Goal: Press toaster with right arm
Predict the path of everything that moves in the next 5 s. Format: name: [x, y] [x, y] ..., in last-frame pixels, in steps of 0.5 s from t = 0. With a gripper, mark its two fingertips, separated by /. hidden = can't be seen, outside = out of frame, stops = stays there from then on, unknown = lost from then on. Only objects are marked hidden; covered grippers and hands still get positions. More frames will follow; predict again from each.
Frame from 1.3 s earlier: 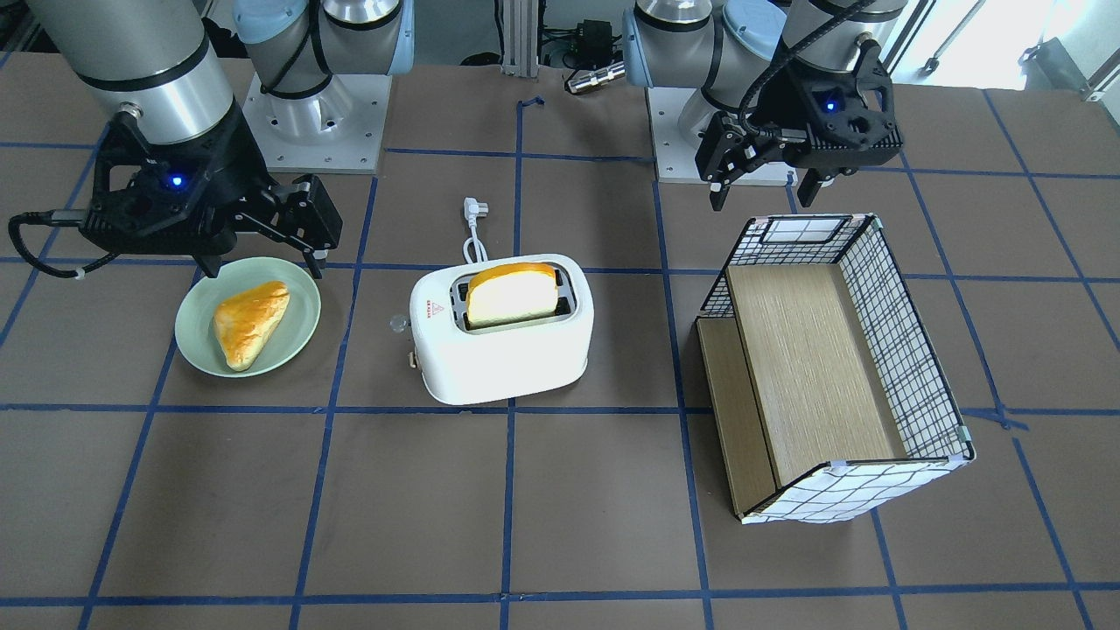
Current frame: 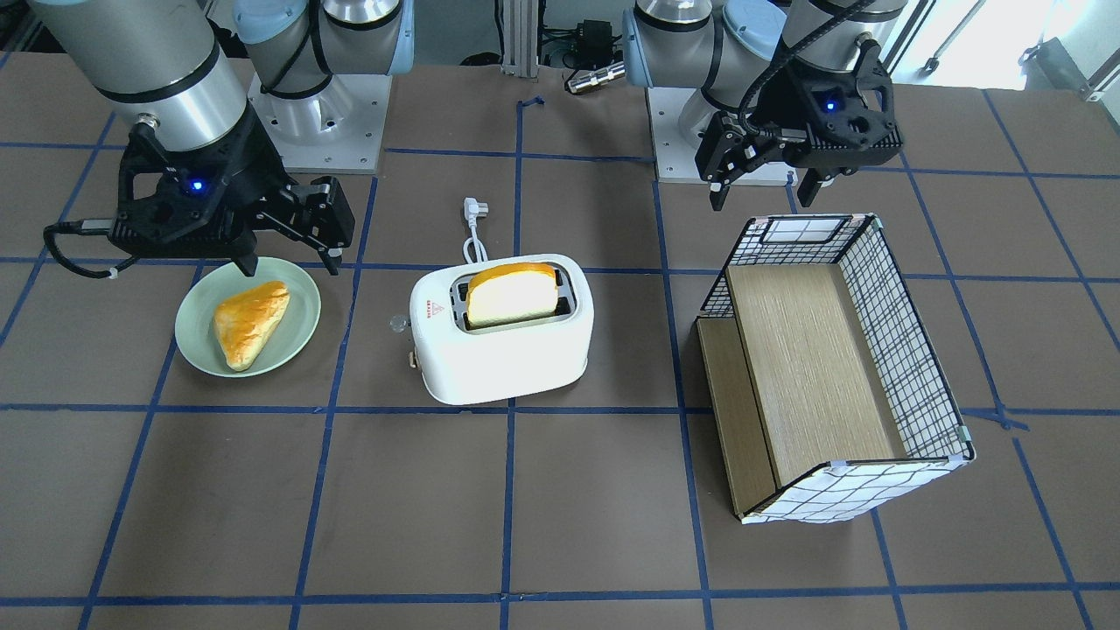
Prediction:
robot's right gripper: [342, 266]/[259, 268] [356, 244]/[343, 245] [367, 276]/[367, 276] [383, 305]/[383, 305] [398, 313]/[398, 313] [403, 319]/[403, 319] [403, 330]/[403, 330] [404, 341]/[404, 341] [406, 343]/[406, 343] [392, 343]/[392, 343] [355, 326]/[354, 326]

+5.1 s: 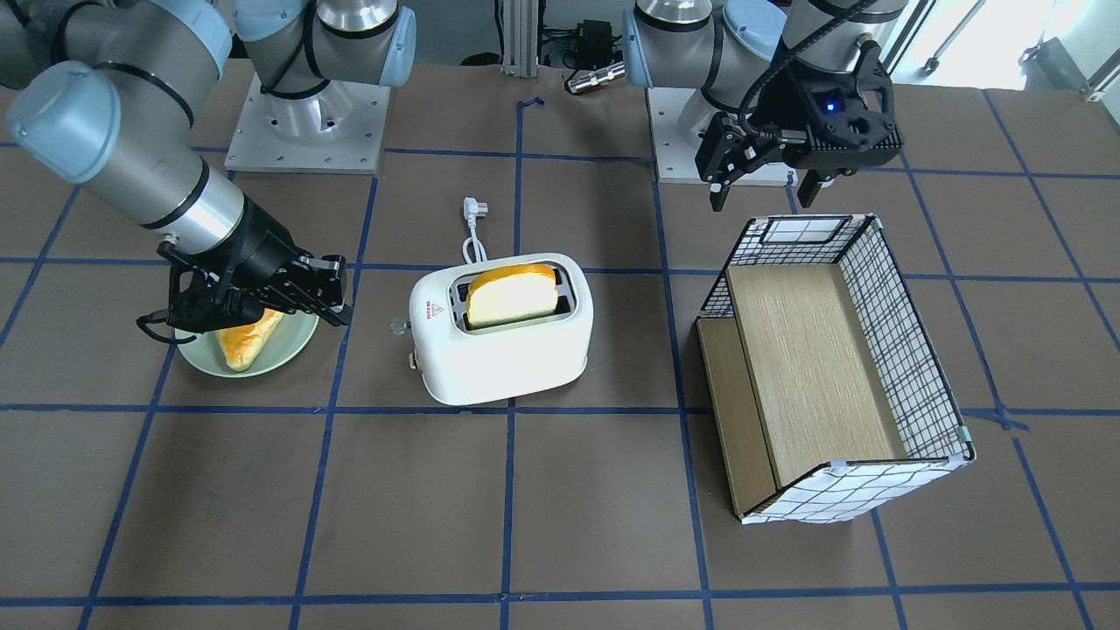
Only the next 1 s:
robot's right gripper: [350, 320]/[345, 320] [324, 278]/[266, 277] [289, 223]/[190, 214]

